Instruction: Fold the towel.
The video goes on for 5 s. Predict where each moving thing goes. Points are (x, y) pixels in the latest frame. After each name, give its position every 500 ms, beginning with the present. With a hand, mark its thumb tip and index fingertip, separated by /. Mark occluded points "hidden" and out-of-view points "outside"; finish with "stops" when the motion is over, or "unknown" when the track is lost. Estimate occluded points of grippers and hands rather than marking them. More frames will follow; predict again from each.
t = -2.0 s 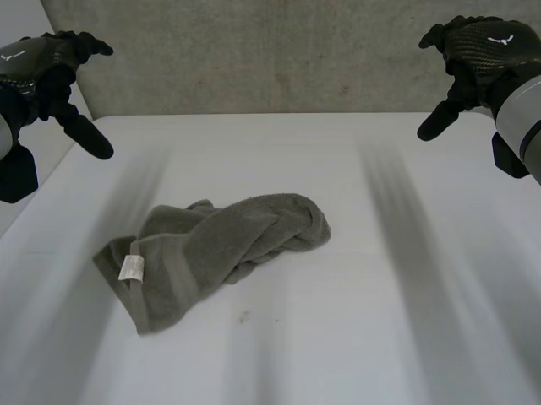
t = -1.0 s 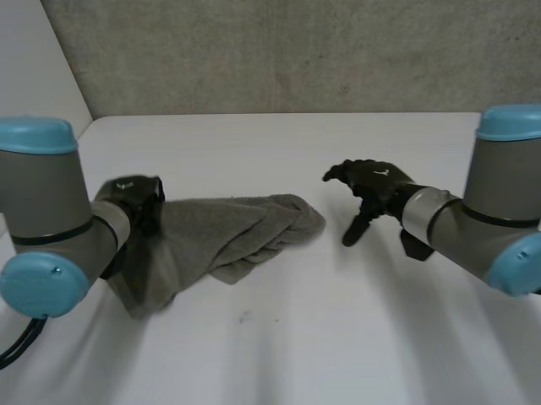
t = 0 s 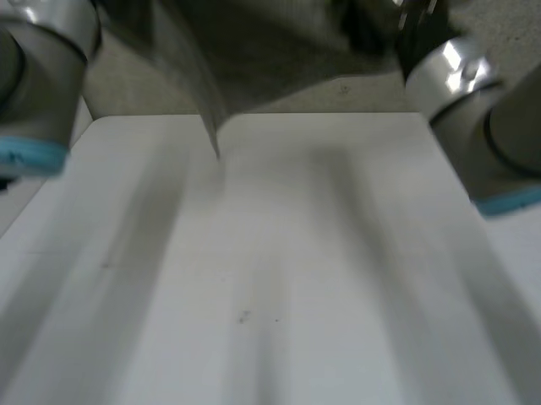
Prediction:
gray towel: (249, 46) (282, 230) (277, 235) (284, 225) (284, 231) (277, 226) (269, 218) (259, 223) (253, 231) (259, 229) (270, 214)
left hand: outside (186, 256)/(214, 211) (184, 277)/(210, 234) (168, 216)/(191, 177) (166, 251)/(187, 213) (167, 266)/(189, 228) (168, 269)/(190, 233) (163, 282)/(187, 237) (163, 288)/(187, 233) (197, 321)/(215, 282) (226, 291)/(238, 253)
right hand: (365, 49)/(347, 25) (373, 299)/(335, 245) (372, 235)/(333, 183) (380, 194)/(349, 161) (366, 238)/(331, 206) (367, 254)/(335, 220) (374, 258)/(346, 224) (387, 237)/(361, 199) (401, 210)/(372, 165) (405, 208)/(376, 161) (407, 195)/(383, 144)

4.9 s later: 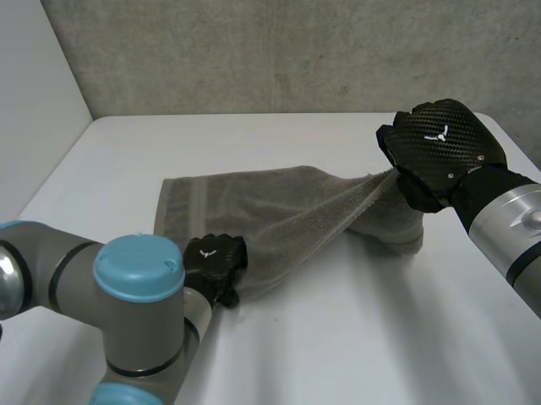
gray towel: (270, 224) (270, 177) (270, 131) (277, 153) (265, 221) (261, 230) stops
left hand: (232, 302)/(243, 264) (204, 244)/(217, 210) (177, 187)/(191, 156) (165, 208)/(180, 182) (163, 282)/(181, 252) (161, 303)/(182, 273) stops
right hand: (408, 198)/(384, 147) (403, 180)/(378, 131) (397, 162)/(372, 115) (385, 213)/(358, 179) (386, 271)/(352, 226) (367, 247)/(323, 214) (360, 246)/(327, 225) (380, 245)/(352, 224) (387, 245)/(351, 215) (379, 249)/(342, 218) (379, 242)/(348, 218)

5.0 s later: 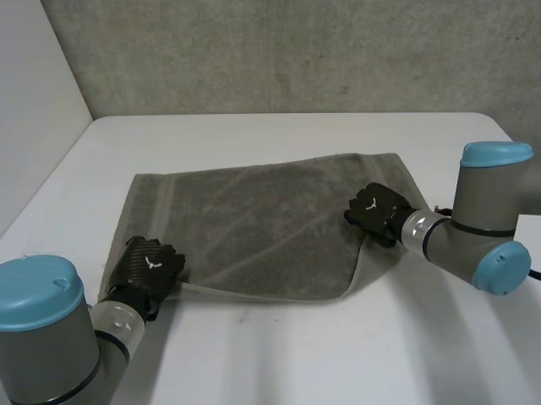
gray towel: (260, 230) (277, 231) (284, 237) (296, 262) (299, 241) (297, 230) (297, 230) (304, 232) (313, 233) (343, 238) (304, 245)
left hand: (161, 303)/(181, 273) (159, 301)/(179, 270) (146, 311)/(166, 281) (125, 336)/(147, 307) (146, 215)/(164, 186) (162, 208)/(179, 166) (151, 234)/(173, 170) (148, 242)/(172, 173) (147, 246)/(172, 174) (146, 248)/(171, 174) (144, 246)/(167, 172)
right hand: (379, 242)/(348, 218) (459, 274)/(429, 244) (482, 292)/(454, 258) (514, 317)/(478, 282) (460, 216)/(433, 180) (428, 200)/(405, 151) (479, 234)/(457, 195) (493, 240)/(475, 207) (498, 239)/(484, 210) (471, 197)/(456, 160) (272, 291)/(224, 240)

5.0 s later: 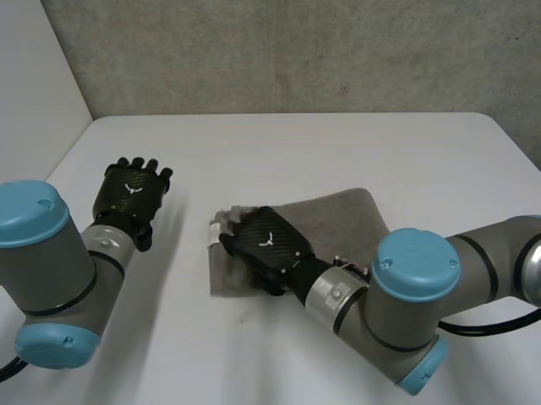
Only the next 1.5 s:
gray towel: (304, 245) (304, 245) (289, 247) (281, 252)
left hand: (144, 246)/(167, 172) (165, 258)/(193, 184) (165, 256)/(192, 181) (231, 238)/(249, 151)
right hand: (272, 291)/(224, 240) (393, 273)/(374, 227) (320, 251)/(289, 212) (325, 242)/(303, 170)

